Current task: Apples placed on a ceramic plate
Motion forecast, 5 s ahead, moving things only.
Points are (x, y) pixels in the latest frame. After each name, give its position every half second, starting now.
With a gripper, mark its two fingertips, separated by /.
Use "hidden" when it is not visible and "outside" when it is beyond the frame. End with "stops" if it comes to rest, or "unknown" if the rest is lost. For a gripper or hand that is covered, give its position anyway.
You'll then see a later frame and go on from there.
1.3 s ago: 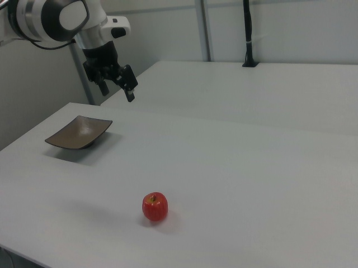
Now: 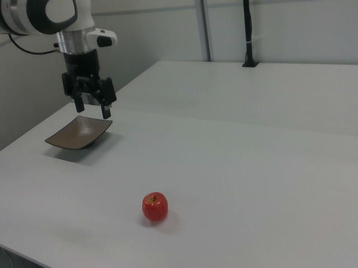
red apple: (155, 207) (155, 207) (155, 207) (155, 207) (155, 207) (154, 200) (152, 192) (151, 184) (132, 156) (111, 126) (91, 96)
gripper: (107, 117)/(83, 112) (98, 155)/(72, 148) (115, 186)/(89, 180) (143, 197)/(116, 194) (165, 207)/(139, 205) (168, 213)/(141, 211) (164, 214)/(144, 213) (163, 199)/(143, 198) (155, 143)/(133, 142) (139, 117)/(117, 116) (104, 99)/(84, 99)

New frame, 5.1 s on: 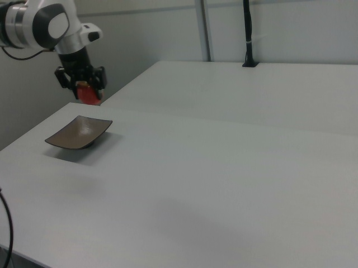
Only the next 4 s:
red apple: (88, 93) (82, 108) (76, 123) (78, 130) (80, 132) stops
gripper: (100, 99)/(80, 98) (84, 112)/(68, 111) (84, 128)/(69, 128) (87, 135)/(72, 134) (90, 136)/(72, 137) (91, 131)/(70, 132) (83, 99)/(61, 100) (85, 69)/(61, 69) (89, 75)/(65, 73)

